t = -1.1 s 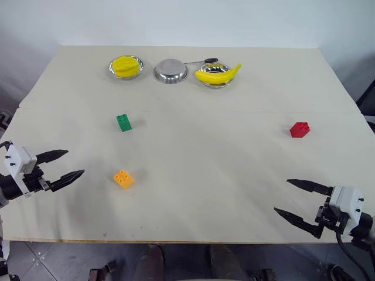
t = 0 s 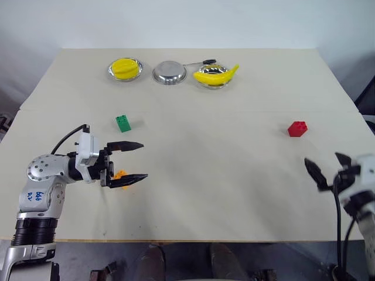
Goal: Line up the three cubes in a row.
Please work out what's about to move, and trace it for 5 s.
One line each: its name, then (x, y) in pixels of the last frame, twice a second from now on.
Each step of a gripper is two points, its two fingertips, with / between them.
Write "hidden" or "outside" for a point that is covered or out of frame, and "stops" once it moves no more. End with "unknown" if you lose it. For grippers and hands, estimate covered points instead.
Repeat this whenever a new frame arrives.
red toy block: (298, 129) (297, 128) (291, 126) (277, 127) (261, 143) (246, 158) (237, 168) (241, 169) stops
left gripper: (144, 146)/(148, 175) (143, 145)/(148, 174) (141, 144)/(147, 173) (140, 144)/(146, 173) (132, 143)/(140, 171) (124, 142)/(133, 169) (86, 144)/(103, 163) (69, 146)/(91, 157) (111, 117)/(128, 131) (121, 116)/(137, 129) (117, 119)/(133, 131)
right gripper: (335, 153)/(305, 158) (309, 126)/(288, 130) (298, 123)/(281, 126) (280, 123)/(268, 128) (263, 132)/(257, 145) (245, 141)/(245, 163) (245, 143)/(245, 173) (256, 143)/(248, 173) (258, 146)/(249, 176) (259, 148)/(249, 178) (261, 148)/(248, 176)

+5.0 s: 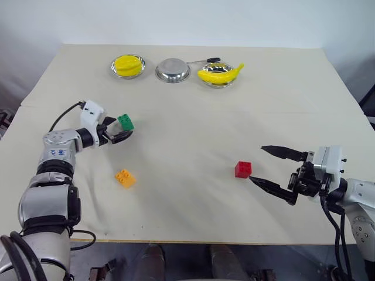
green toy block: (125, 122) (127, 120) (161, 138) (201, 162) (212, 169) (212, 168) (208, 168) stops
orange toy block: (125, 178) (125, 178) (126, 178) (127, 178) hidden hidden (128, 178) (125, 179) (127, 178) (126, 176) (149, 165)
left gripper: (117, 119)/(133, 131) (123, 122)/(132, 129) (157, 138)/(161, 146) (197, 159)/(197, 170) (208, 166)/(208, 177) (206, 154)/(205, 172) (161, 132)/(163, 157) (81, 143)/(93, 164) (90, 173)/(104, 192) (121, 172)/(134, 184) (145, 162)/(152, 172)
right gripper: (261, 148)/(248, 176) (260, 148)/(248, 177) (275, 159)/(264, 188) (288, 166)/(276, 196) (287, 170)/(276, 201) (292, 180)/(284, 211) (285, 168)/(278, 198) (267, 155)/(263, 187) (257, 160)/(256, 194) (261, 168)/(260, 202) (271, 172)/(268, 206)

